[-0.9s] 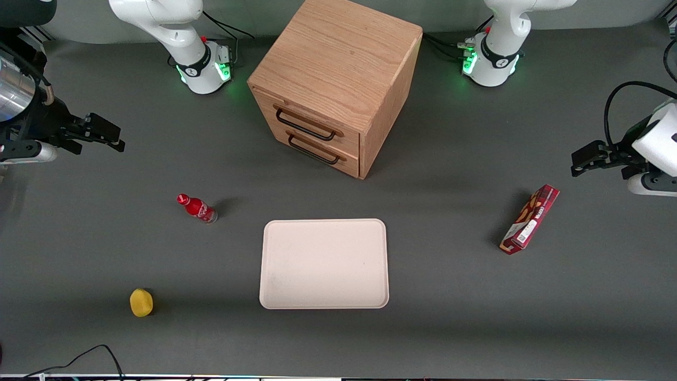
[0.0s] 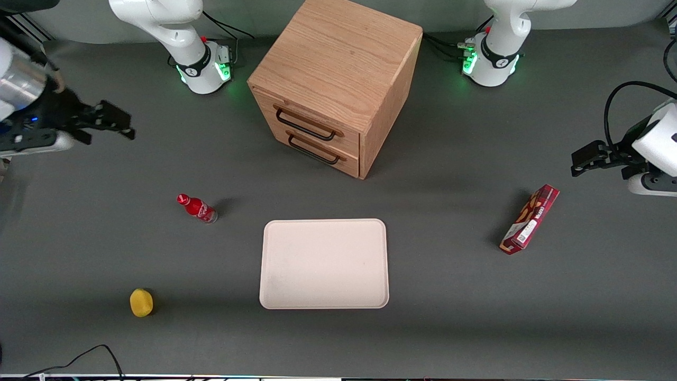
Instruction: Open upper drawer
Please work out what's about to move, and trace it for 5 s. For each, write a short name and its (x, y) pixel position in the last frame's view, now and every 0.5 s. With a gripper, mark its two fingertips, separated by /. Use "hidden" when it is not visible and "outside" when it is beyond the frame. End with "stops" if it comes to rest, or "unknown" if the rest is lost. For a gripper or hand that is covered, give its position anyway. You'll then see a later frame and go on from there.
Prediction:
upper wooden drawer with black handle: (327, 81) (327, 81) (327, 81) (327, 81) (327, 81) (327, 81) (327, 81) (321, 93) (312, 113) (302, 132) (293, 150)
gripper: (93, 141)/(133, 136) (176, 127)/(208, 100) (241, 141)/(261, 109) (272, 152)/(289, 123) (285, 152)/(302, 124) (290, 152)/(307, 125) (291, 155)/(308, 128) (284, 169)/(301, 143) (271, 193)/(289, 167) (255, 214)/(272, 186) (241, 231)/(258, 202)

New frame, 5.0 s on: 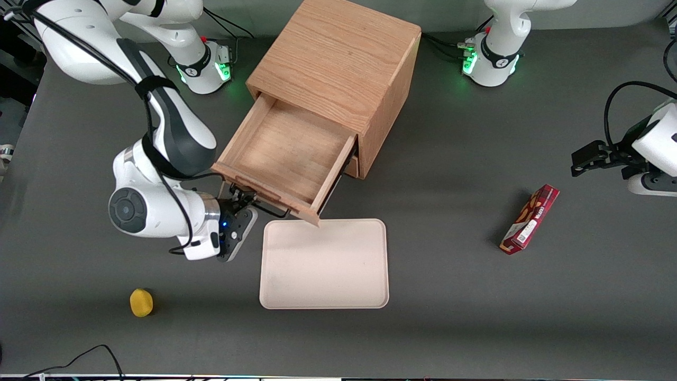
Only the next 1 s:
gripper: (239, 232)/(256, 203) (230, 245)/(244, 215) (206, 234)/(229, 203)

